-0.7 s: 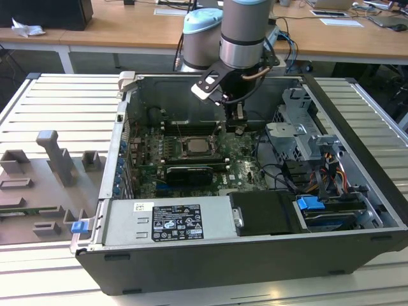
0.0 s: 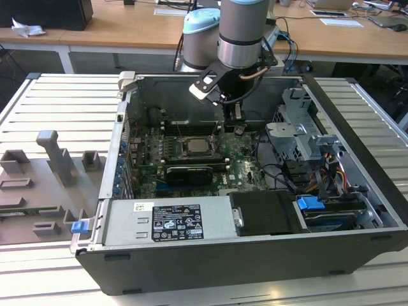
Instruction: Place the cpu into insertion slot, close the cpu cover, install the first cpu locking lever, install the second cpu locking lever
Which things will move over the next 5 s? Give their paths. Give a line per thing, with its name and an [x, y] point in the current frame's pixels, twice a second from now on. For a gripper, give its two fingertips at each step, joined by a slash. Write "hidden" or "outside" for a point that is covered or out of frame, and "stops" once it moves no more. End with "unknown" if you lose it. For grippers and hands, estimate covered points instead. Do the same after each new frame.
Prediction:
metal cpu socket cover: [217, 133] [216, 133] [216, 133] [215, 132] [213, 132] [207, 138] [198, 146] stops
gripper: [229, 132]/[229, 132] [228, 132]/[228, 132] [227, 132]/[227, 132] [224, 132]/[224, 132] [222, 132]/[222, 132] [221, 132]/[221, 132] [218, 132]/[218, 132] [217, 134]/[217, 134] [210, 136]/[210, 136] [205, 137]/[204, 137] [202, 138]/[202, 138]

